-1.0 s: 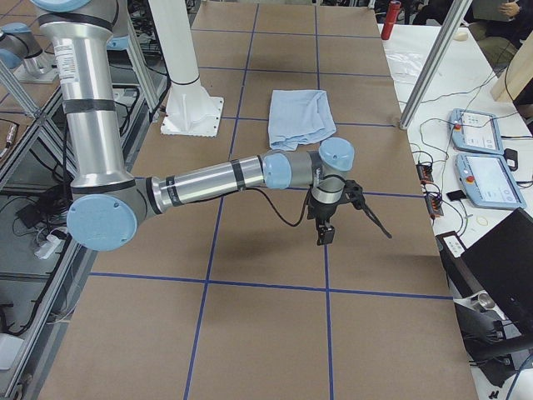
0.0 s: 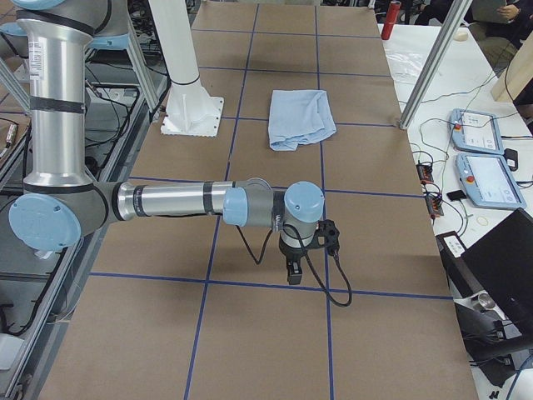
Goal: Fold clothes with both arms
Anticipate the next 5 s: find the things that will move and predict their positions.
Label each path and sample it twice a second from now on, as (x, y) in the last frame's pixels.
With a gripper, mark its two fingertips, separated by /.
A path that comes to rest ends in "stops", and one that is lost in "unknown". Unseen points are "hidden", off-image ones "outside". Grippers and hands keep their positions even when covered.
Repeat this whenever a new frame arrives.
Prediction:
robot's right gripper: (287, 250)/(291, 279) (285, 247)/(284, 277) (285, 246)/(281, 275) (285, 248)/(280, 278) (285, 249)/(280, 279) (286, 249)/(281, 279) (286, 250)/(282, 280) (284, 254)/(280, 284) (281, 259)/(279, 290) stops

